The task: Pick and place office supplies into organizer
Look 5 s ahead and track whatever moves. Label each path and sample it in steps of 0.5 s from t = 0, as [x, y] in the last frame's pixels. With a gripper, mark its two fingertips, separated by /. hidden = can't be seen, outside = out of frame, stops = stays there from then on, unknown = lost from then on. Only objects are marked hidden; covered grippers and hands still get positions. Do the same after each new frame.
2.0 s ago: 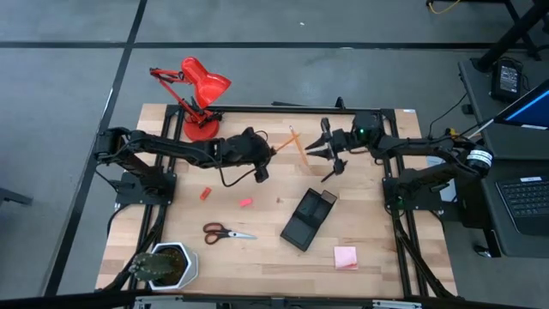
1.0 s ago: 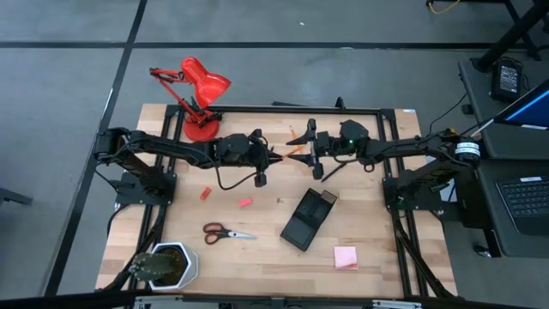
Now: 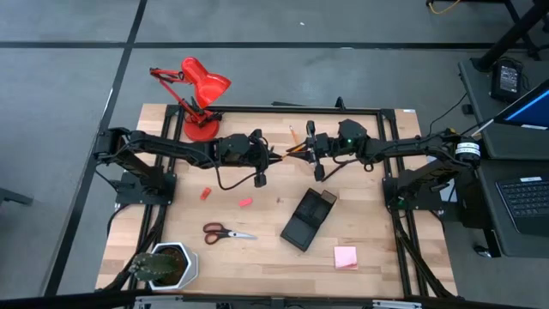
orange pencil: [292, 152] [303, 156] [324, 165] [326, 174] [329, 183] [330, 191] [327, 197] [326, 197] [325, 194] stops
robot's left gripper: [281, 158]/[282, 160] [274, 150]/[275, 154] [254, 158]/[254, 158] [248, 162]/[248, 162] stops
robot's right gripper: [287, 154]/[287, 153] [301, 156]/[301, 155] [317, 168]/[317, 167] [325, 186]/[325, 185] [332, 190]/[332, 189] [324, 192]/[324, 192] [322, 194]/[323, 193] [322, 197]/[324, 194] [320, 192]/[324, 185] [320, 179]/[324, 174] [314, 179]/[315, 179]

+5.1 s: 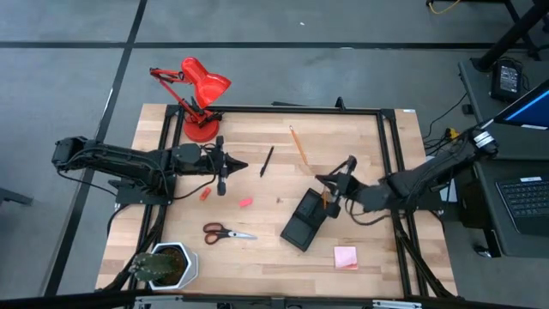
robot's right gripper: [315, 177]/[315, 176] [330, 159]/[330, 159] [335, 147]/[335, 147] [334, 156]/[334, 156] [336, 159]/[336, 159] [334, 164]/[334, 164] [335, 169]/[334, 162] [334, 172]/[333, 163] [334, 178]/[333, 169] [334, 176]/[333, 169] [333, 172]/[333, 170]

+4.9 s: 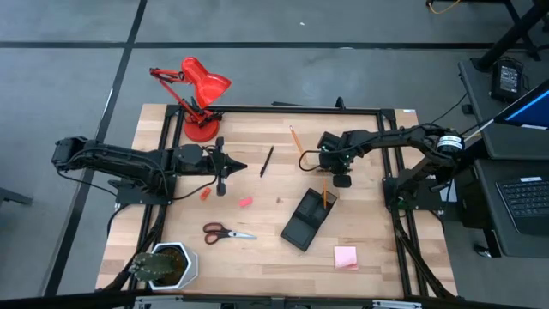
black pen: hidden hidden hidden [333, 149] [331, 158] [327, 182] [324, 189] [322, 196] [321, 200] stops
robot's right gripper: [333, 172]/[333, 169] [333, 171]/[333, 169] [331, 161]/[331, 160] [332, 150]/[332, 149] [329, 160]/[329, 158] [325, 182]/[325, 181] [326, 191]/[326, 189] [317, 197]/[317, 196] [316, 200]/[317, 199] [316, 201]/[317, 197] [323, 198]/[323, 193]

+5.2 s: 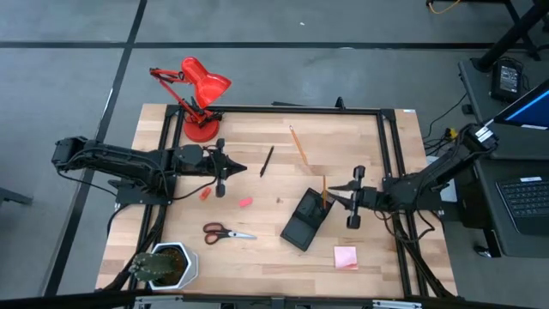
robot's left gripper: [247, 168]/[247, 169] [240, 168]/[240, 168] [219, 182]/[219, 182] [212, 188]/[213, 190] [206, 185]/[211, 192] [199, 191]/[206, 198] [200, 190]/[207, 197] [201, 191]/[207, 197] [201, 193]/[206, 198] [205, 195]/[205, 195] [218, 191]/[219, 191]
robot's right gripper: [327, 194]/[328, 188] [329, 173]/[329, 172] stops

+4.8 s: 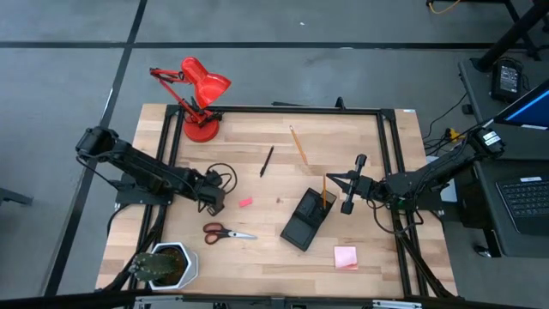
red eraser: hidden [233, 191] [254, 186] [269, 182] [281, 181] [289, 185] [296, 191] [302, 197] [306, 200] stops
robot's left gripper: [212, 193]/[213, 194] [234, 193]/[234, 194] [258, 187]/[258, 188] [270, 181]/[270, 182] [284, 182]/[284, 183] [298, 193]/[297, 194] [304, 202]/[304, 203] [304, 202]/[303, 203] [307, 202]/[307, 203] stops

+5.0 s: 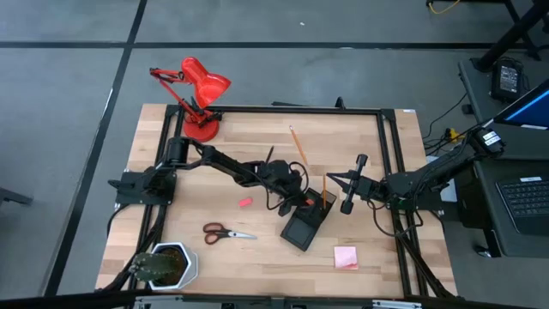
black pen: [267, 161] [267, 161] hidden hidden hidden hidden hidden hidden [287, 157] [290, 164] [295, 176]
robot's left gripper: [309, 201]/[308, 205] [311, 196]/[310, 201] [291, 176]/[291, 179] [271, 165]/[272, 170] [266, 152]/[271, 159] [264, 156]/[268, 162] [261, 162]/[264, 166] [262, 165]/[262, 166] [275, 158]/[275, 159] [292, 162]/[292, 164] [300, 173]/[300, 175]
robot's right gripper: [326, 175]/[327, 174] [326, 175]/[327, 174] [326, 175]/[326, 174] [327, 174]/[327, 173] [327, 173]/[327, 173] [327, 174]/[327, 173] [327, 174]/[327, 173] [327, 174]/[327, 173] [327, 174]/[327, 173] [325, 183]/[325, 182] [314, 188]/[314, 186]

